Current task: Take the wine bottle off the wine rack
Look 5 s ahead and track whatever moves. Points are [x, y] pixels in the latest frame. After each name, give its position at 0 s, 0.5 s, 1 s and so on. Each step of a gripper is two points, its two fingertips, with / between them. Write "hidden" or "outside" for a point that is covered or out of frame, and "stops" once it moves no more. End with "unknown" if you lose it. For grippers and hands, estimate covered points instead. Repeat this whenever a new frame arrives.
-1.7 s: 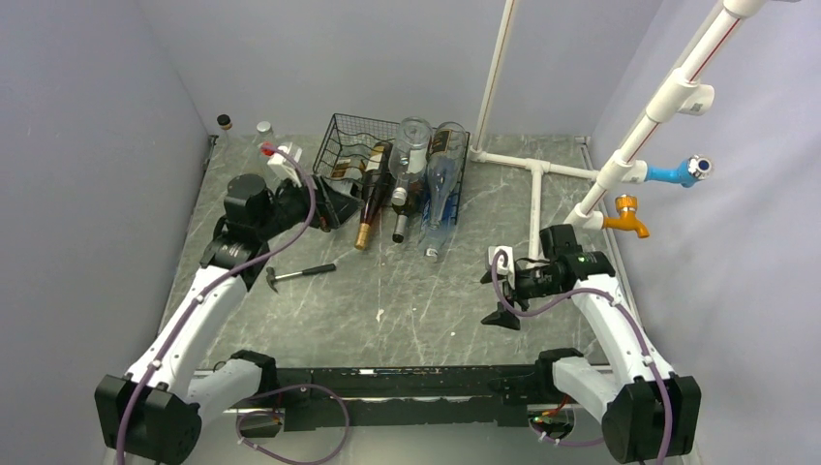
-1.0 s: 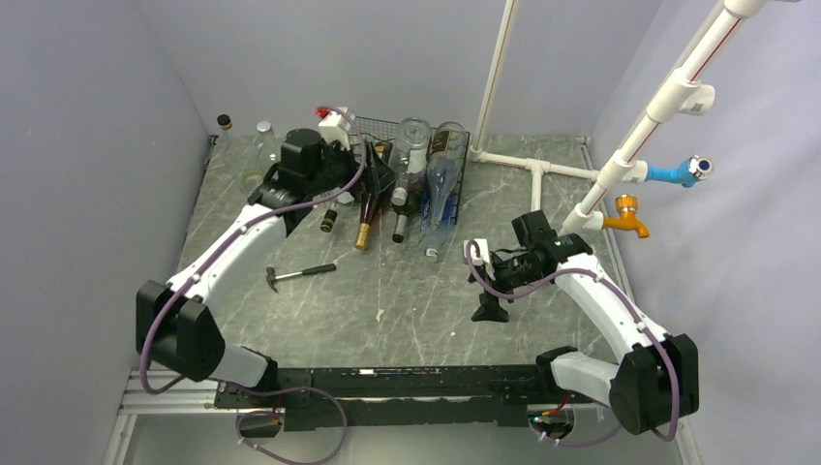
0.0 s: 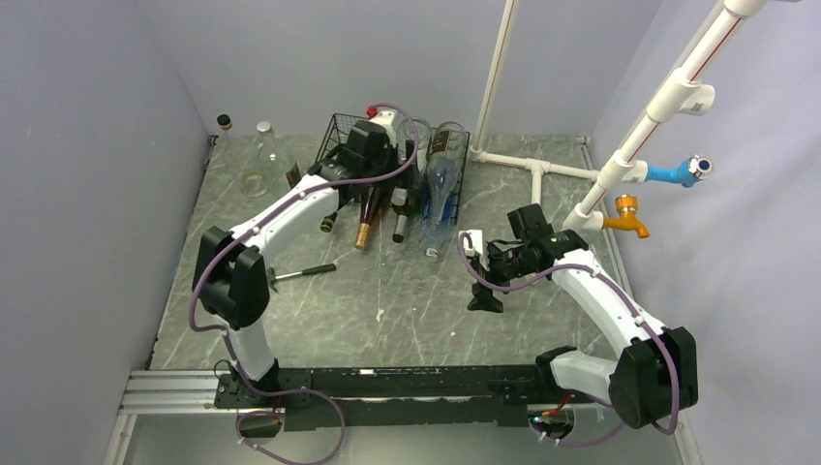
clear labelled bottle with silver cap: [409, 155] [409, 155] [409, 155] [409, 155] [409, 155] [407, 158] [398, 159] [390, 159] [380, 161] [370, 175] [369, 204]
robot's left gripper: [386, 175]/[419, 178] [390, 184]/[416, 187] [393, 183]/[416, 185] [395, 182]/[416, 185] [398, 183]/[409, 185] [392, 188]/[403, 190] [382, 188]/[393, 190] [375, 193]/[386, 196] [369, 197]/[380, 199] [361, 214]/[372, 215] [354, 239]/[365, 241]

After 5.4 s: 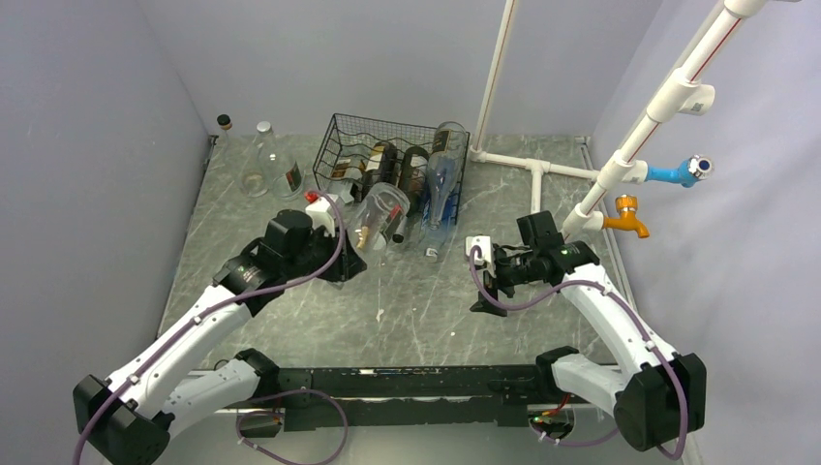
clear labelled bottle with silver cap: [368, 227] [381, 257] [393, 283] [402, 295] [408, 297] [408, 297] stops
robot's left gripper: [355, 262]/[365, 264] [354, 296]/[364, 298] [370, 313]/[379, 315] [382, 318]/[392, 319] [389, 320]/[400, 321] [388, 322]/[399, 323] [392, 317]/[407, 319] [395, 314]/[414, 315] [400, 307]/[419, 309] stops
robot's right gripper: [471, 308]/[471, 270] [469, 309]/[468, 270] [465, 315]/[459, 275] [447, 315]/[436, 275] [434, 317]/[424, 278] [433, 316]/[423, 280] [432, 315]/[423, 279] [432, 315]/[423, 279] [432, 316]/[423, 279] [434, 315]/[426, 279] [438, 319]/[429, 284]

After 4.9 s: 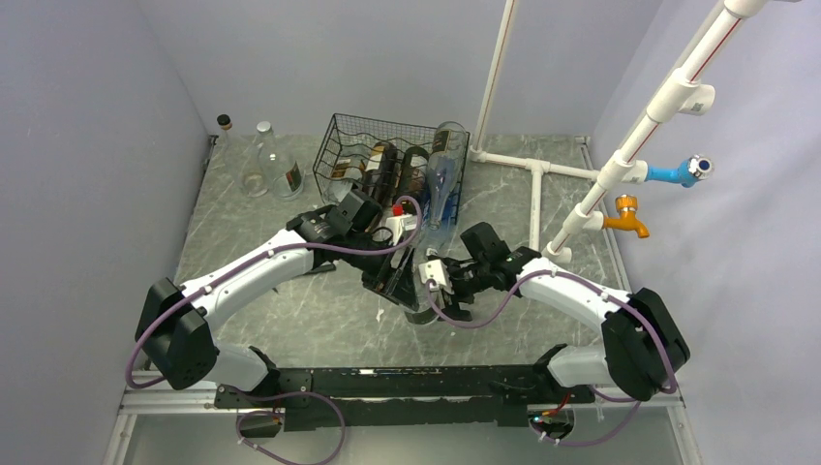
clear labelled bottle with silver cap: [414, 295] [414, 294] [413, 295] [413, 295] [413, 295] [413, 295] [413, 295] [400, 302] [364, 272] [328, 248] [297, 229]
robot's left gripper: [401, 302]/[418, 307] [393, 300]/[407, 314] [381, 278]/[397, 305] [383, 255]/[402, 289] [403, 257]/[419, 295] [416, 258]/[429, 294] [421, 269]/[426, 280] [411, 272]/[416, 283] [369, 241]/[377, 249] [328, 210]/[337, 216] [289, 188]/[300, 191]
robot's right gripper: [437, 319]/[429, 284] [442, 322]/[433, 286] [448, 319]/[439, 284] [455, 319]/[446, 283] stops

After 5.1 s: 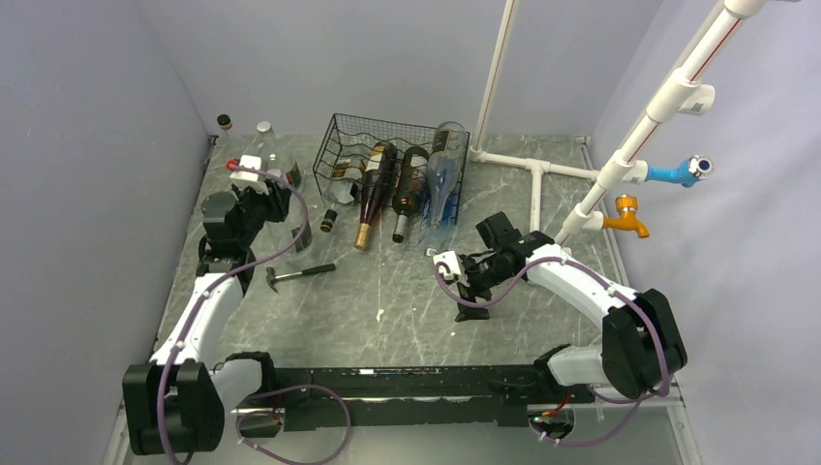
clear labelled bottle with silver cap: [290, 225] [264, 211] [240, 195] stops
robot's left gripper: [279, 184]/[290, 186] [249, 176]/[261, 177] [225, 159]/[237, 159] [220, 162]/[232, 161] [220, 159]/[231, 159] [196, 148]/[230, 146] [186, 157]/[227, 149] [217, 189]/[248, 174] [268, 209]/[291, 196] [326, 219]/[350, 214] [376, 214]/[403, 212]

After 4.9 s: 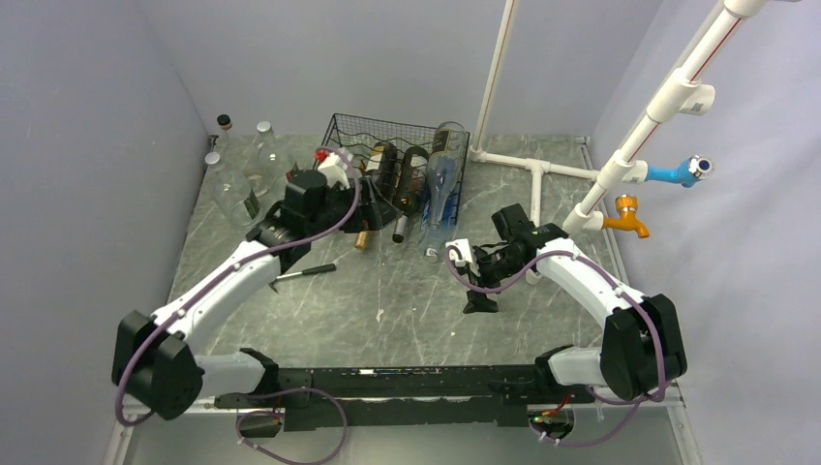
tall clear wine bottle: [444, 170] [444, 170] [444, 170] [444, 170] [444, 170] [443, 170] [442, 170] [439, 175] [432, 177] [420, 179] [403, 194]
robot's left gripper: [372, 215]/[399, 213] [405, 204]/[435, 204] [416, 200]/[447, 199] [425, 203]/[452, 205] [431, 203]/[454, 204] [433, 204]/[454, 205] [437, 204]/[451, 204] [430, 211]/[444, 213] [422, 212]/[436, 214] [409, 210]/[424, 212] [389, 228]/[403, 231]

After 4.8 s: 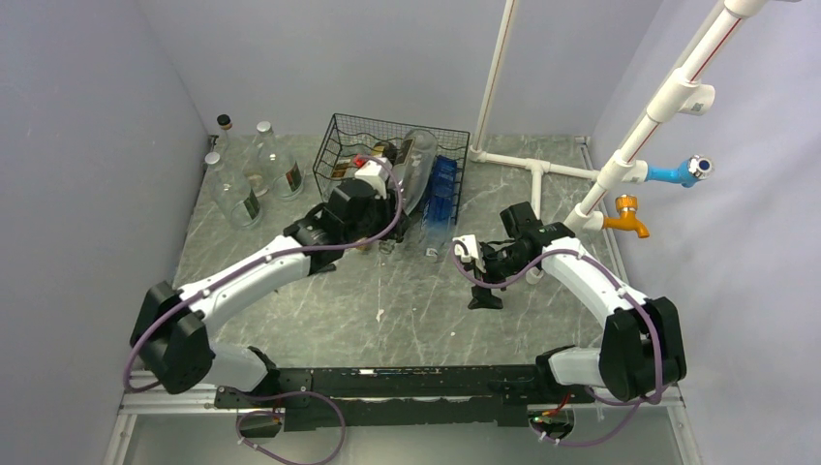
tall clear wine bottle: [408, 184] [392, 215] [384, 247] [389, 269] [397, 282] [404, 294] [403, 295] [402, 294] [400, 291] [397, 289] [391, 302]
robot's left gripper: [396, 219]/[411, 221] [375, 254]/[389, 256] [368, 282]/[381, 283] [368, 304]/[380, 304] [373, 319]/[386, 318] [378, 326]/[391, 324] [382, 325]/[395, 321] [387, 314]/[405, 307] [389, 305]/[408, 298] [391, 294]/[407, 297] [389, 269]/[402, 296]
robot's right gripper: [469, 307]/[464, 271] [467, 307]/[462, 270] [470, 302]/[462, 262] [465, 297]/[454, 255] [442, 309]/[427, 269] [428, 310]/[418, 272] stops

